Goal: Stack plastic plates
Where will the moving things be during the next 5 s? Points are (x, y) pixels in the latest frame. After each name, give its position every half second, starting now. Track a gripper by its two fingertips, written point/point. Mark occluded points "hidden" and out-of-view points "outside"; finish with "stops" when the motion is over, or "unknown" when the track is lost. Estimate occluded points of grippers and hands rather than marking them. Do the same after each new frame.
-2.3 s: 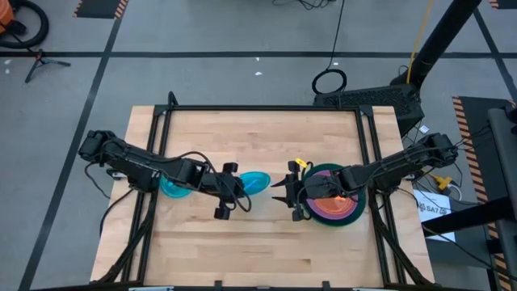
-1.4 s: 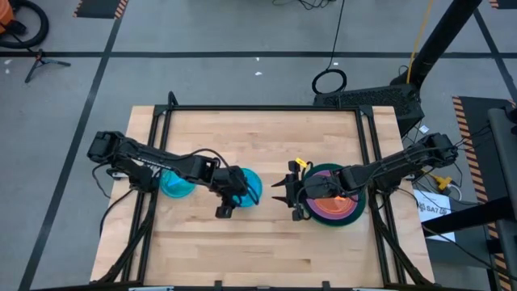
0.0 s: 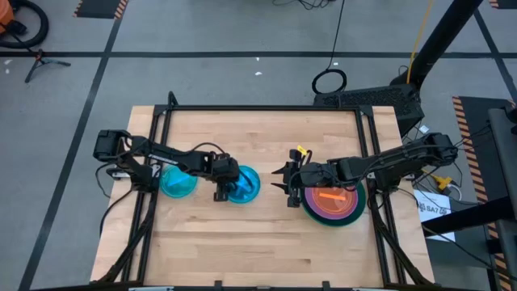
translucent teal plate: (241, 184) (241, 184) (241, 184) (241, 184) (241, 184) (240, 185) (243, 182) (247, 178) (250, 175) (253, 176) (255, 177)
translucent teal plate: (241, 184) (241, 184) (241, 184) (241, 184) (241, 184) (240, 184) (243, 181) (247, 178) (250, 174) (253, 175) (255, 176)
robot's left gripper: (233, 176)/(232, 187) (238, 173)/(237, 184) (225, 165)/(227, 177) (217, 145)/(221, 157) (208, 134)/(214, 145) (208, 134)/(214, 145) (209, 133)/(214, 144) (209, 133)/(214, 144) (209, 133)/(214, 144) (209, 133)/(215, 144) (218, 160)/(220, 171)
robot's right gripper: (271, 182)/(272, 173) (269, 173)/(271, 165) (257, 172)/(260, 165) (241, 172)/(242, 164) (242, 169)/(244, 163) (245, 171)/(247, 166) (245, 170)/(246, 167) (244, 159)/(244, 159) (254, 155)/(254, 155) (247, 153)/(249, 147) (277, 170)/(278, 167)

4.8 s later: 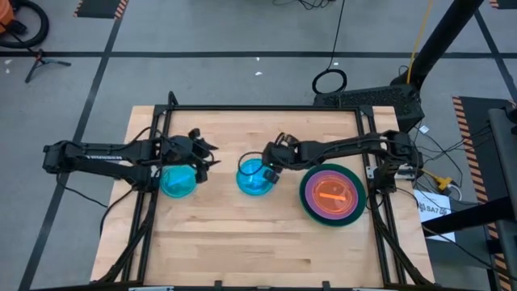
translucent teal plate: (255, 177) (255, 177) (255, 176) (250, 176) (250, 176) (250, 176) (250, 176) (250, 176) (257, 183) (261, 192) (261, 192)
translucent teal plate: (255, 176) (255, 176) (255, 176) (250, 175) (250, 175) (250, 175) (250, 175) (250, 175) (267, 168) (294, 152) (295, 151)
robot's left gripper: (218, 148)/(221, 160) (224, 174)/(225, 181) (236, 173)/(237, 177) (235, 155)/(236, 160) (214, 165)/(215, 169) (215, 176)/(215, 176) (226, 176)/(226, 176) (233, 175)/(233, 175) (230, 146)/(230, 146) (210, 156)/(210, 156) (212, 163)/(212, 163)
robot's right gripper: (269, 161)/(272, 155) (280, 172)/(280, 172) (274, 172)/(274, 172) (275, 156)/(275, 156) (288, 170)/(288, 169) (282, 171)/(282, 171) (272, 173)/(272, 173) (267, 172)/(267, 172) (274, 144)/(274, 144) (292, 155)/(292, 155) (289, 166)/(289, 166)

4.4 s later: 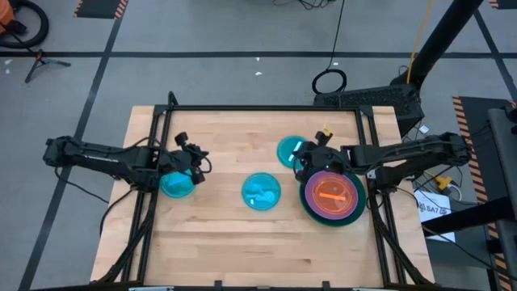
translucent teal plate: (261, 192) (261, 192) (261, 192) (261, 192) (261, 192) (260, 192) (260, 191) (276, 188) (297, 190) (317, 192) (330, 193)
robot's left gripper: (209, 153)/(209, 153) (212, 161)/(212, 161) (220, 168)/(220, 168) stops
robot's right gripper: (292, 152)/(292, 152) (291, 163)/(291, 163) (279, 175)/(281, 171) (274, 177)/(278, 172) (271, 181)/(275, 176) (270, 179)/(271, 178) (269, 175)/(269, 175) (283, 170)/(283, 169) (324, 172)/(324, 172) (341, 177)/(341, 177) (340, 176)/(342, 173)

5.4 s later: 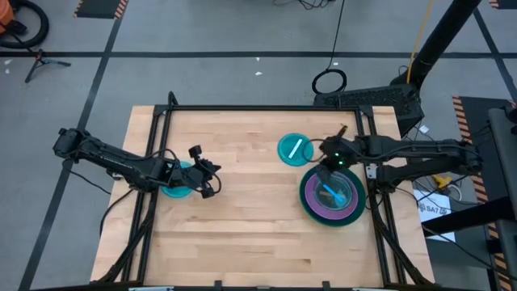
translucent teal plate: (295, 150) (295, 150) (295, 150) (296, 150) (296, 150) (296, 150) (296, 150) (289, 152) (289, 151) (276, 156) (268, 159)
robot's right gripper: (317, 166)/(319, 163) (301, 151)/(303, 149) (294, 143)/(294, 143) (288, 142)/(288, 141) (286, 143)/(287, 142) (285, 142)/(285, 142) (283, 145)/(283, 144) (258, 161)/(258, 161) (308, 134)/(308, 134) (276, 154)/(276, 154) (268, 166)/(268, 165)

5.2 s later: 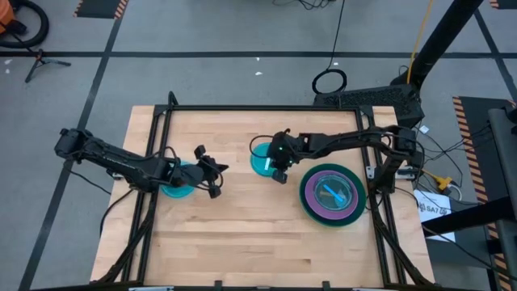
robot's left gripper: (228, 167)/(228, 167) (241, 164)/(241, 164) (241, 164)/(241, 164) (241, 160)/(241, 160) (246, 160)/(246, 160) (249, 162)/(249, 163) stops
robot's right gripper: (269, 165)/(269, 165) (274, 144)/(274, 143) (286, 150)/(286, 150) (292, 144)/(292, 144) (292, 146)/(292, 146) (288, 143)/(288, 143) (289, 147)/(289, 146) (288, 152)/(288, 152) stops

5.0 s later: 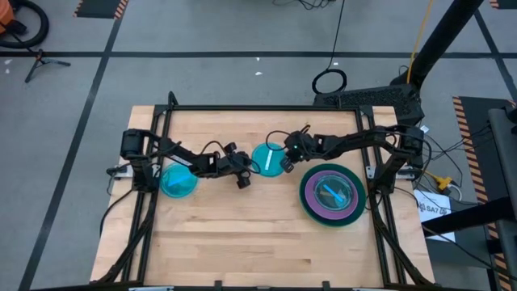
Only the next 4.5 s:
translucent teal plate: (269, 159) (270, 157) (270, 157) (268, 156) (266, 148) (259, 128) (251, 157) stops
robot's left gripper: (251, 162)/(251, 163) (249, 161)/(249, 161) (249, 161)/(249, 161) (250, 160)/(250, 160) (250, 157)/(250, 157) (234, 120)/(234, 120) (219, 133)/(219, 133) (220, 159)/(220, 159) (230, 147)/(230, 147) (224, 147)/(224, 147)
robot's right gripper: (285, 154)/(285, 153) (286, 148)/(286, 148) (289, 151)/(289, 151) (285, 153)/(285, 153) (283, 150)/(283, 150) (282, 118)/(282, 118) (295, 127)/(295, 127) (297, 142)/(297, 142) (273, 147)/(273, 147) (267, 150)/(270, 147)

